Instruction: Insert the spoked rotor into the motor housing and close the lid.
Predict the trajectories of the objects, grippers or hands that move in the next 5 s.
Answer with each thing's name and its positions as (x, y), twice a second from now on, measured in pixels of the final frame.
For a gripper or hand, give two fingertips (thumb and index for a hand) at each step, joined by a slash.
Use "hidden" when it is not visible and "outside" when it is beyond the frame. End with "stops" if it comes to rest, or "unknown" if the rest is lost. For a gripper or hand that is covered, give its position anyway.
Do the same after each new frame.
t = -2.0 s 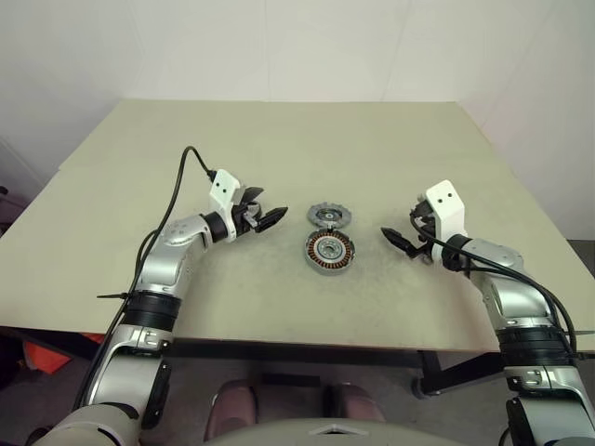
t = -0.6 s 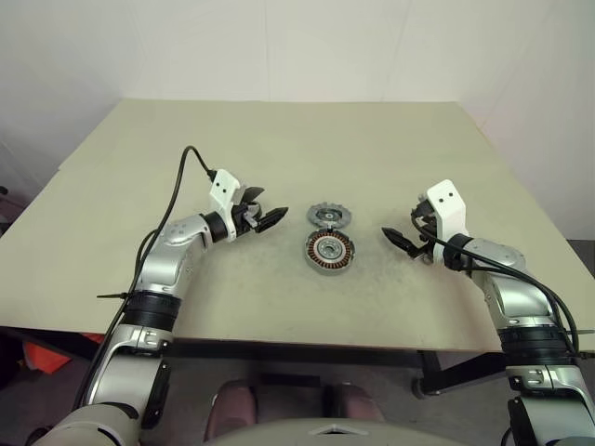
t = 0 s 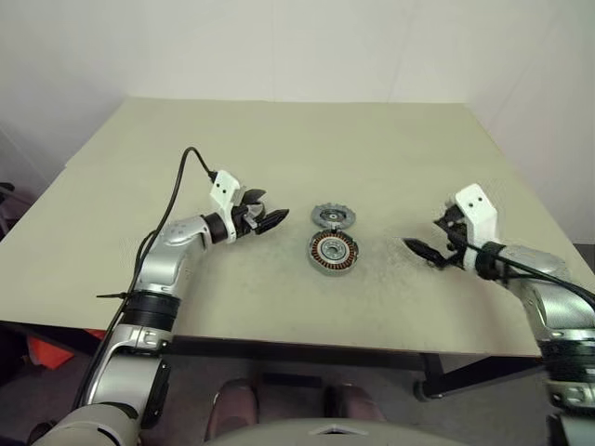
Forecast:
small metal ring: (431, 262) (429, 260) (431, 262) (431, 262) (408, 255) (370, 243) (337, 241) (329, 247) stops
right gripper: (403, 239)/(433, 222) (415, 248)/(445, 238) (412, 264)/(442, 250) (425, 261)/(439, 254) (405, 253)/(414, 248) (367, 242)/(374, 238) (335, 241)/(339, 238) (327, 247)/(331, 243) (326, 244)/(329, 240) (326, 239)/(329, 235) (333, 239)/(336, 235)
human hand: outside outside outside outside outside outside outside outside outside (484, 166)/(477, 163) (550, 191)/(541, 191)

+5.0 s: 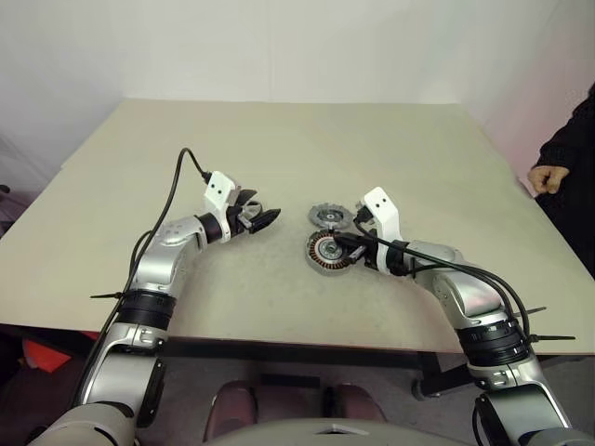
small metal ring: (330, 248) (330, 248) (330, 248) (330, 248) (330, 248) (330, 248) (330, 248) (331, 249) (330, 248) (330, 248) (341, 228)
motor housing with copper coils: (330, 253) (330, 253) (330, 253) (330, 253) (330, 253) (330, 253) (330, 253) (331, 253) (330, 253) (330, 253) (341, 232)
left gripper: (258, 191)/(281, 209) (258, 191)/(281, 209) (258, 191)/(281, 209) (257, 191)/(280, 209) (256, 192)/(279, 210) (255, 192)/(279, 210) (253, 191)/(277, 209) (246, 190)/(269, 204) (237, 200)/(250, 206) (229, 207)/(234, 208) (234, 208)/(238, 210)
right gripper: (333, 239)/(336, 235) (334, 242)/(337, 239) (331, 236)/(333, 233) (332, 240)/(334, 237) (327, 237)/(330, 234) (327, 242)/(329, 238) (329, 234)/(332, 231) (339, 232)/(342, 228) (366, 217)/(369, 214) (388, 204)/(390, 202) (390, 209)/(393, 206)
human hand: (550, 191)/(541, 191) outside (590, 199)/(586, 198) (585, 197)/(580, 196) (579, 196)/(575, 195) (578, 196)/(572, 195) (572, 195)/(568, 195) (542, 199)/(533, 198) (433, 210)/(405, 207) (358, 245)/(297, 247) (389, 199)/(339, 198)

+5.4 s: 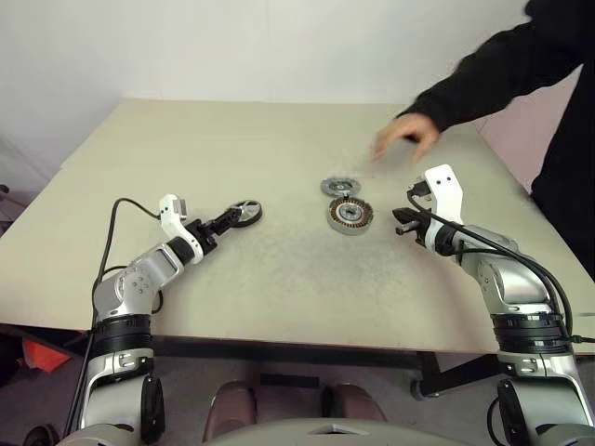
small metal ring: (351, 212) (351, 212) (351, 212) (351, 212) (352, 211) hidden hidden (354, 216) (338, 230) (334, 245) (333, 246)
motor housing with copper coils: (350, 216) (350, 216) (350, 216) (350, 216) (351, 214) (358, 208) (360, 208) (355, 217) (337, 233) (333, 249) (332, 250)
grey motor lid: (340, 187) (340, 187) (340, 187) (341, 187) (343, 185) (379, 189) (386, 192) (381, 198) (357, 211) (354, 219) (351, 219)
left gripper: (239, 209)/(242, 212) (246, 196)/(259, 205) (254, 183)/(280, 198) (252, 187)/(279, 202) (250, 191)/(276, 205) (247, 191)/(274, 205) stops
right gripper: (392, 212)/(395, 209) (385, 222)/(388, 218) (376, 234)/(379, 230) (366, 227)/(369, 216) (364, 221)/(362, 210) (366, 213)/(364, 205) (367, 213)/(365, 206) (364, 222)/(362, 214) (348, 238)/(346, 230) (344, 253)/(342, 245) (340, 251)/(339, 245)

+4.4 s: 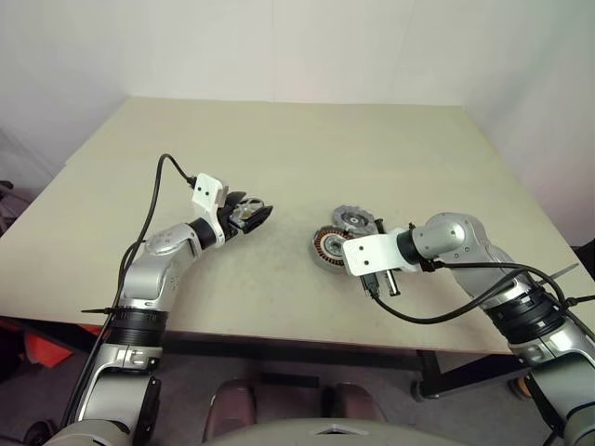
left gripper: (246, 193)/(273, 206) (246, 193)/(273, 206) (246, 194)/(273, 207) (247, 191)/(274, 204) (248, 190)/(274, 203) (248, 192)/(274, 205) (249, 196)/(275, 208) (248, 201)/(269, 207) (238, 203)/(242, 209) (245, 202)/(247, 210) (251, 207)/(251, 213)
right gripper: (345, 253)/(342, 245) (341, 252)/(339, 245) (340, 247)/(340, 241) (340, 240)/(340, 236) (333, 244)/(334, 240) (331, 245)/(332, 241) (332, 241)/(334, 238) (335, 218)/(337, 215) (343, 217)/(345, 214) (346, 219)/(348, 215) (348, 219)/(350, 215)

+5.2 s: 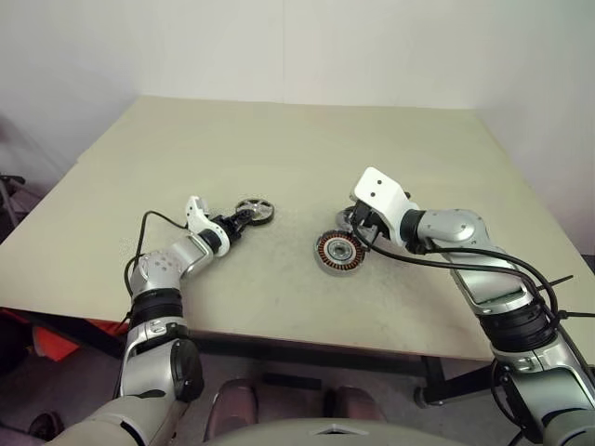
spoked rotor: (255, 212) (257, 210) (317, 201) (345, 230) (345, 244) (340, 249) (337, 252) (338, 253) (333, 251) stops
left gripper: (253, 211)/(252, 215) (255, 208)/(254, 213) (311, 197)/(311, 203) (337, 226)/(337, 231) (340, 239)/(338, 244) (320, 227)/(315, 237) (305, 215)/(298, 228) (264, 197)/(259, 203) (261, 197)/(258, 203) stops
right gripper: (348, 218)/(350, 215) (366, 203)/(368, 200) (420, 203)/(425, 198) (435, 210)/(441, 205) (435, 210)/(441, 205) (432, 206)/(437, 202) (419, 192)/(424, 189) (360, 223)/(363, 219) (343, 253)/(345, 249) (337, 249)/(338, 245) (336, 245)/(337, 242)

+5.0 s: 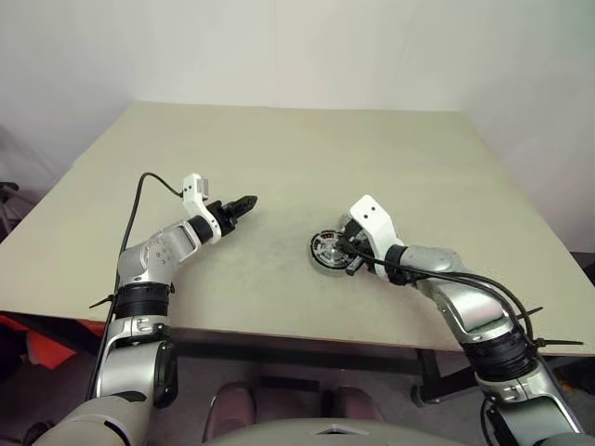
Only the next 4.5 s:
right gripper: (336, 245)/(337, 242) (342, 236)/(344, 232) (345, 231)/(347, 227) (341, 248)/(343, 244) (346, 232)/(349, 229) (376, 233)/(377, 228) (354, 251)/(354, 247) (360, 257)/(360, 254) (355, 255)/(355, 251) (352, 256)/(352, 253)

